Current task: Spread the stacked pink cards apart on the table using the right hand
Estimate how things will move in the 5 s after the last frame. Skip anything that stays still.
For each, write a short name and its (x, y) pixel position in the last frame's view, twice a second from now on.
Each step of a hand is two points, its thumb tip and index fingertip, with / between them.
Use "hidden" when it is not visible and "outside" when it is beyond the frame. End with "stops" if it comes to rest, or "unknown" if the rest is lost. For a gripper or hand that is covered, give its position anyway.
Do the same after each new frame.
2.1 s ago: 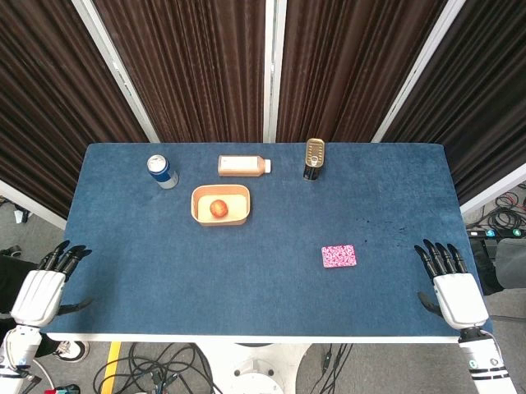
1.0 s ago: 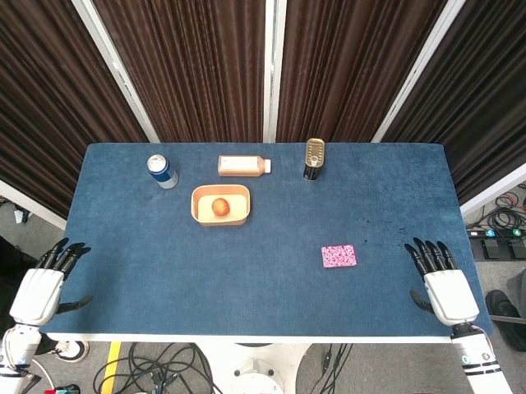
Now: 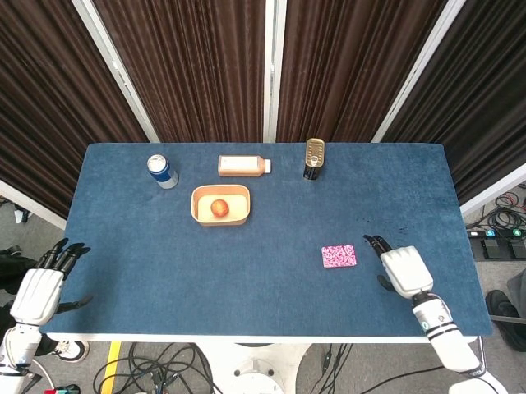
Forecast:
pink patterned card: (339, 256) (339, 256) (339, 256) (339, 256) (339, 256) (339, 256) (338, 256) (338, 255) (332, 253) (305, 254) (294, 256)
left robot hand: (91, 297)/(90, 249) (90, 298)/(88, 249) (88, 297)/(85, 249) (86, 296)/(83, 248) (84, 297)/(81, 249) (83, 298)/(80, 249) (84, 297)/(80, 249) (83, 298)/(80, 249) (84, 296)/(79, 249) (82, 296)/(78, 248) (81, 296)/(75, 248)
right robot hand: (378, 276)/(363, 236) (356, 271)/(345, 242) (346, 268)/(335, 239) (343, 268)/(332, 238) (341, 268)/(331, 238) (341, 267)/(331, 239) (340, 267)/(330, 240) (340, 265)/(331, 238) (335, 264)/(326, 236) (310, 266)/(297, 238) (298, 267)/(285, 240)

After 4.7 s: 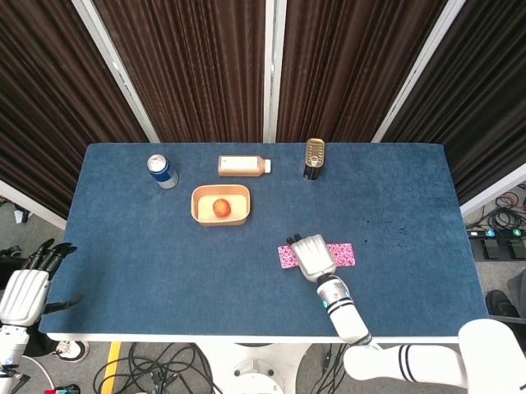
right robot hand: (300, 266)/(287, 239) (297, 268)/(284, 240) (297, 270)/(284, 243) (324, 266)/(310, 237) (341, 265)/(328, 235) stops

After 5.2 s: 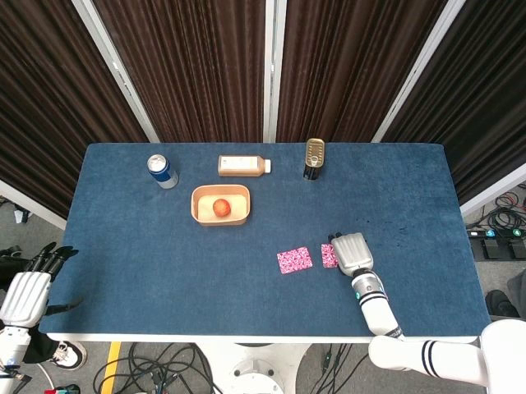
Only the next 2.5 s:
pink patterned card: (338, 254) (335, 237) (318, 227) stops
right robot hand: (339, 263)/(329, 236) (336, 250)/(327, 221) (318, 238)/(307, 211) (319, 239)/(307, 209) (334, 243)/(320, 207) (376, 264)/(358, 218)

